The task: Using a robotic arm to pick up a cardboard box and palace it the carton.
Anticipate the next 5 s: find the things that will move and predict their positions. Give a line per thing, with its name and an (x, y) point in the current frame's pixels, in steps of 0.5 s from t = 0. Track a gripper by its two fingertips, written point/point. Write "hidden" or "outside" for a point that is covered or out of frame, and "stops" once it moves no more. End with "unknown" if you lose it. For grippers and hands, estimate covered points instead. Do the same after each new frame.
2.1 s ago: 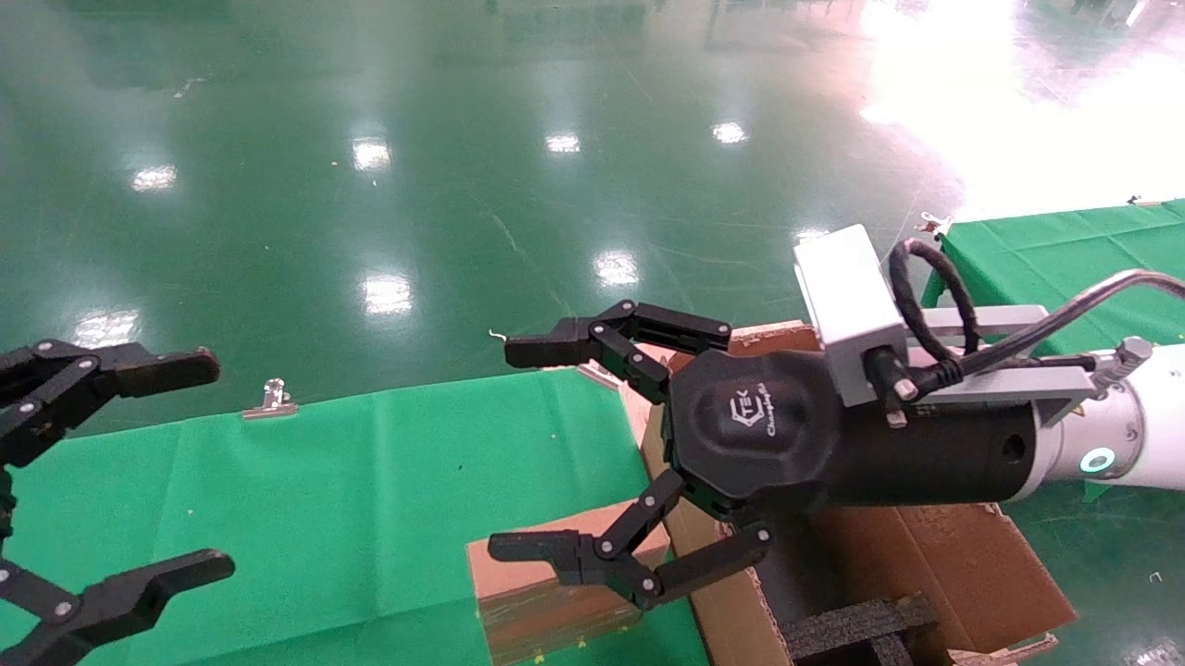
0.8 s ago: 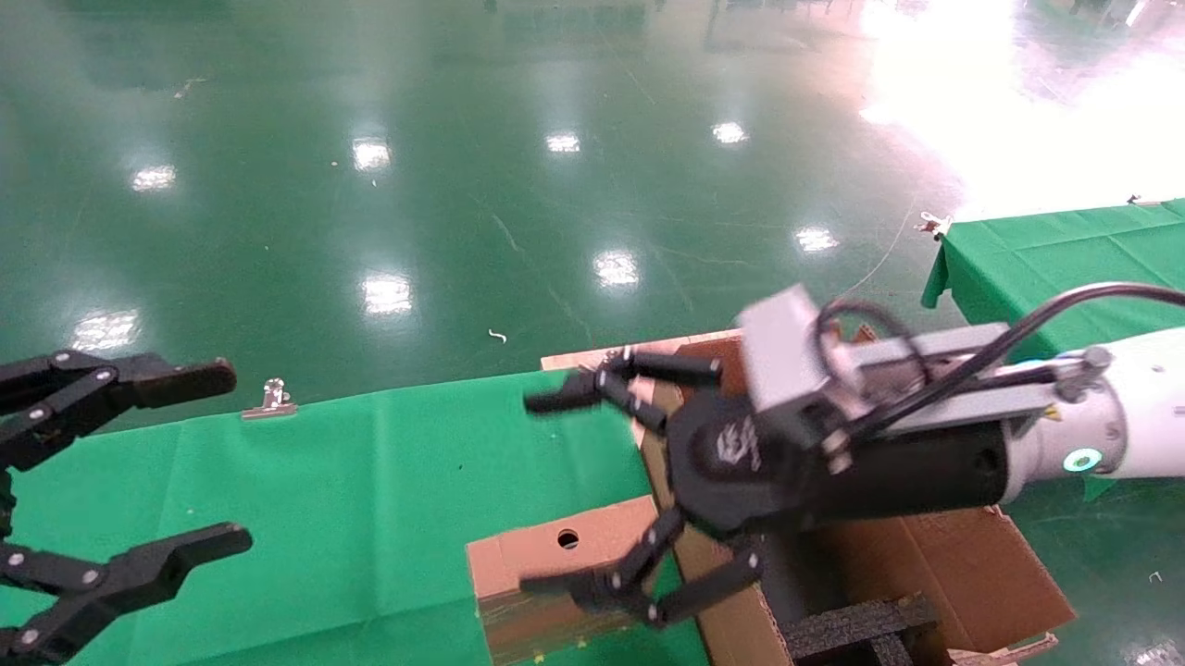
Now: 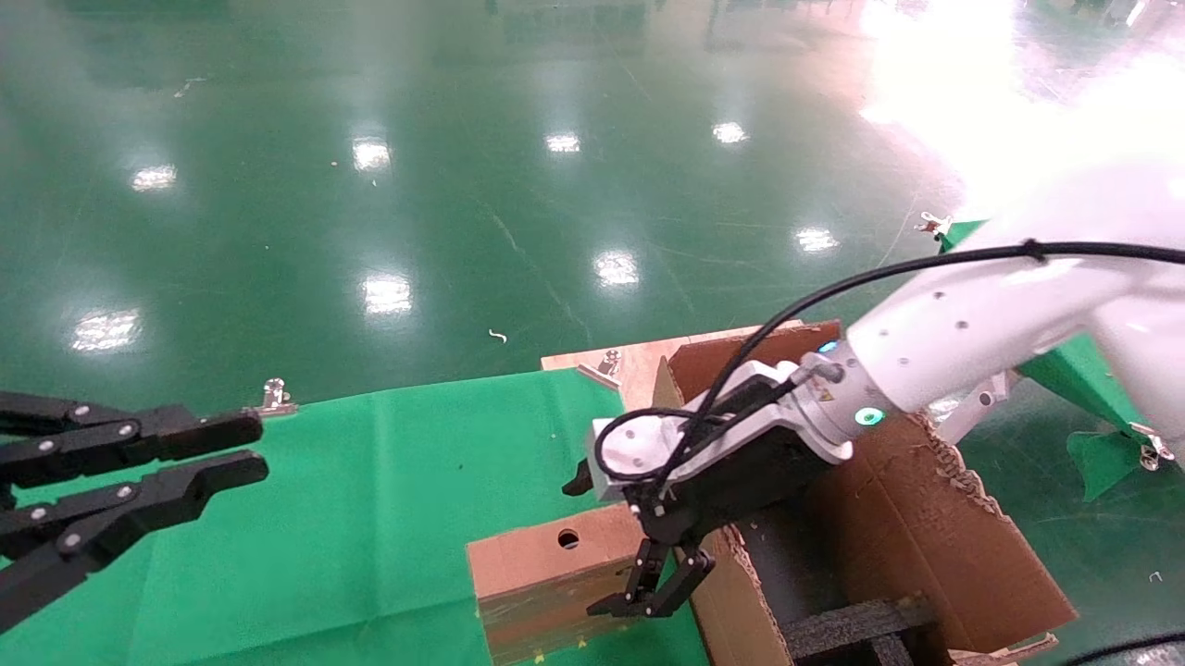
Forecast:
small brown cardboard box: (563, 579) (563, 579) (563, 579) (563, 580) (567, 585) (565, 497) (610, 306) (709, 310) (894, 396) (898, 407) (907, 416)
robot's left gripper: (123, 495)/(119, 451) (124, 477)/(123, 467) (124, 481)/(122, 462) (119, 511)/(112, 438) (97, 558)/(87, 410) (80, 582)/(69, 398) stops
robot's right gripper: (596, 596)/(572, 503) (615, 588)/(582, 505) (615, 587)/(579, 508) (610, 584)/(580, 516) (599, 572)/(582, 534) (595, 468)/(587, 444) (635, 301)/(630, 276) (758, 285)/(755, 261) (918, 368)/(917, 345) (935, 389)/(935, 368) (936, 403)/(947, 388)

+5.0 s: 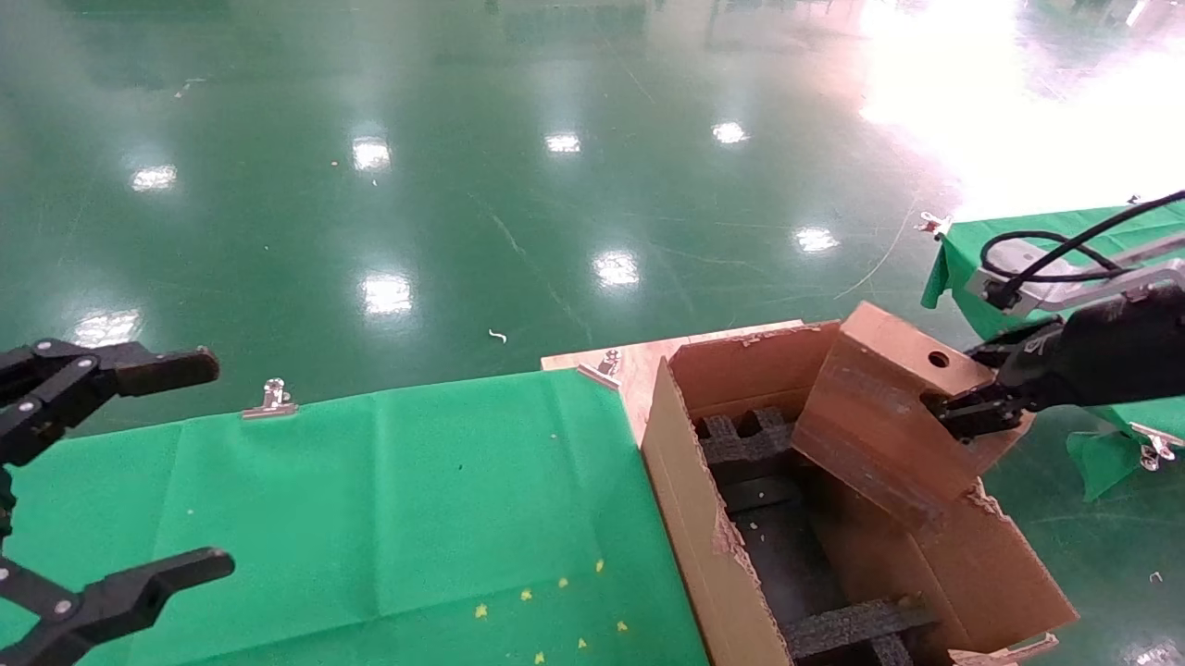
small brown cardboard box: (907, 416) (925, 437) (919, 443) (912, 450) (908, 457) (900, 468) (889, 482) (881, 493) (875, 504) (873, 515) (871, 525)
robot's right gripper: (936, 403)/(947, 388) (945, 418)/(960, 408) (938, 416)/(952, 410) (931, 415)/(946, 411) (924, 427)/(940, 423) (916, 440)/(931, 437) (906, 460)/(920, 456) (896, 470)/(910, 466) (880, 487)/(894, 484) (877, 511)/(891, 508) (876, 529)/(889, 526)

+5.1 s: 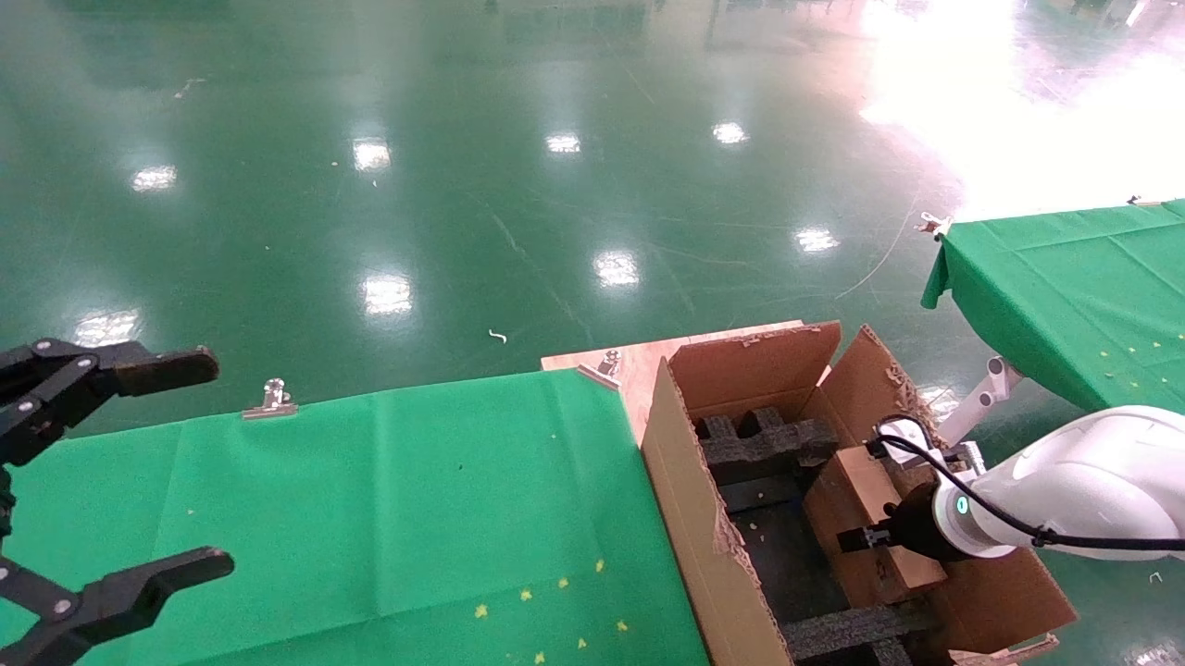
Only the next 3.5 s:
small brown cardboard box: (870, 527) (868, 527) (857, 532) (841, 544) stops
robot's right gripper: (875, 531)/(888, 528) (873, 528)/(891, 524) (865, 502)/(901, 494) (782, 377)/(838, 365) (676, 278)/(738, 270) (644, 308)/(705, 295) (577, 381)/(631, 350) (515, 446)/(558, 386)

